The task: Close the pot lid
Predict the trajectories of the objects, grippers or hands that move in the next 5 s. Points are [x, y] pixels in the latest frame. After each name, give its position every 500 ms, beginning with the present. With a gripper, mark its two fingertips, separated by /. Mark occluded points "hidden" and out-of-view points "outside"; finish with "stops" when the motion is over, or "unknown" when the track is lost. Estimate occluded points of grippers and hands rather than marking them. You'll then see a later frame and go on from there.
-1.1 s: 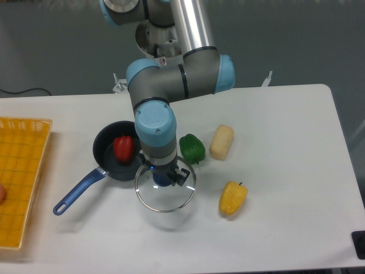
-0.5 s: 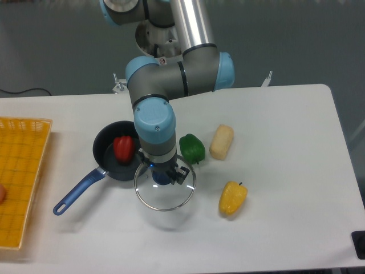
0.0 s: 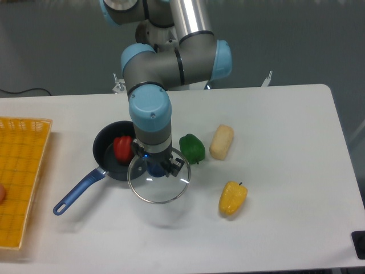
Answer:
glass lid with blue knob: [159, 175] [147, 167] [132, 159] [124, 151] [123, 146] [122, 144] stops
gripper: [165, 173]/[152, 166] [155, 166]/[142, 158] [135, 158]/[124, 150] [126, 151]/[116, 142] [127, 144]/[117, 135] [125, 143]/[115, 133] [123, 143]/[113, 133] [122, 145]/[113, 135] [121, 145]/[112, 136] [122, 145]/[112, 134] [126, 149]/[108, 129]

